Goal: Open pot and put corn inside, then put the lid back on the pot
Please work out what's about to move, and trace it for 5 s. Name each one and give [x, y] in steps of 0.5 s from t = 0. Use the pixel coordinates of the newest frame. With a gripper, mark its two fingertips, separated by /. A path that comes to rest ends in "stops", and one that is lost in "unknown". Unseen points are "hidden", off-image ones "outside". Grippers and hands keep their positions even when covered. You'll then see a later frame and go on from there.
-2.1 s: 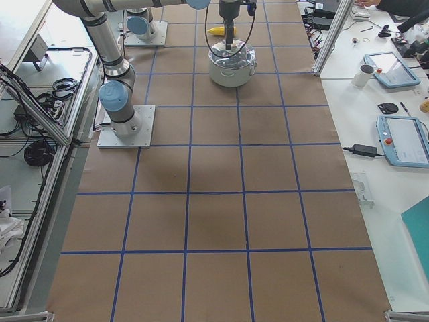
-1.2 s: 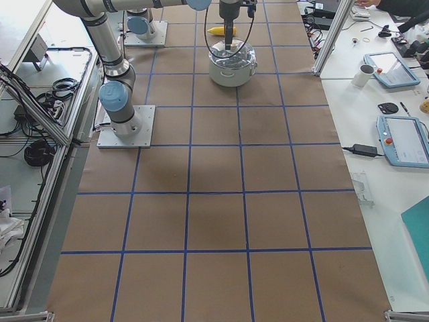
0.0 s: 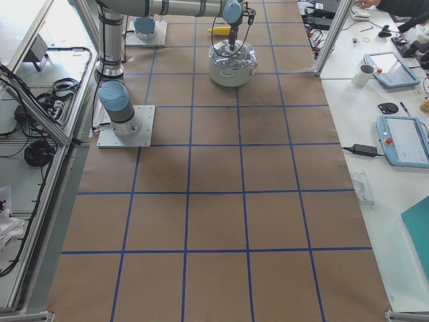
glass pot lid: [232, 54] [232, 52] [232, 51] [230, 52] [227, 54] [225, 55] [224, 54] stops
yellow corn cob: [221, 31] [221, 31] [221, 31] [221, 31] [221, 30] [226, 23] [231, 19] [232, 27] [233, 38] [235, 47] [234, 53]
robot's left gripper: [227, 16]/[228, 23] [228, 22]/[229, 30] [228, 26]/[229, 33] [228, 29]/[228, 35] [227, 32]/[228, 35] [229, 28]/[230, 30] [239, 15]/[239, 17] [239, 29]/[240, 31] [240, 43]/[241, 45] [239, 48]/[240, 51] [237, 50]/[238, 53]
robot's right gripper: [235, 42]/[232, 52] [233, 46]/[231, 54] [233, 45]/[231, 50] [233, 37]/[232, 43] [228, 45]/[229, 52] [226, 47]/[227, 53] [222, 44]/[223, 50] stops

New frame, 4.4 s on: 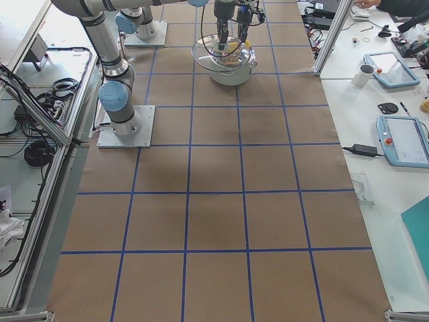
glass pot lid: [221, 53] [222, 53] [222, 53] [223, 54] [223, 54] [224, 53] [227, 50] [229, 48] [229, 50] stops
yellow corn cob: [235, 46] [234, 52] [234, 58] [234, 64] stops
robot's left gripper: [239, 47]/[240, 50] [237, 50]/[238, 53] [237, 50]/[238, 54] [239, 49]/[241, 56] [241, 43]/[244, 50] [247, 22]/[250, 28] outside/[245, 2] outside stops
robot's right gripper: [220, 43]/[222, 50] [220, 44]/[222, 50] [221, 44]/[222, 50] [221, 44]/[223, 50] [222, 45]/[223, 52] [222, 42]/[222, 48] [227, 37]/[226, 43] [229, 41]/[228, 46] [230, 44]/[229, 49] stops

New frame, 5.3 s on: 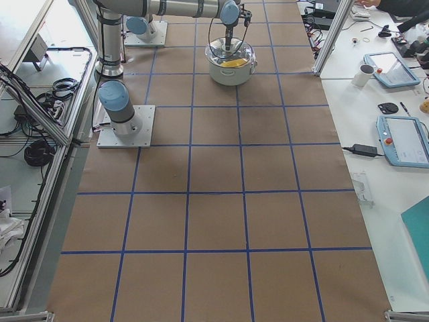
robot's right gripper: [228, 46]/[228, 51] [229, 46]/[228, 52] [229, 46]/[228, 52] [229, 46]/[228, 52] [230, 45]/[229, 51] [230, 45]/[229, 51] [231, 46]/[230, 51] [232, 47]/[231, 52] [233, 47]/[233, 52] [233, 42]/[232, 50] [227, 29]/[227, 40]

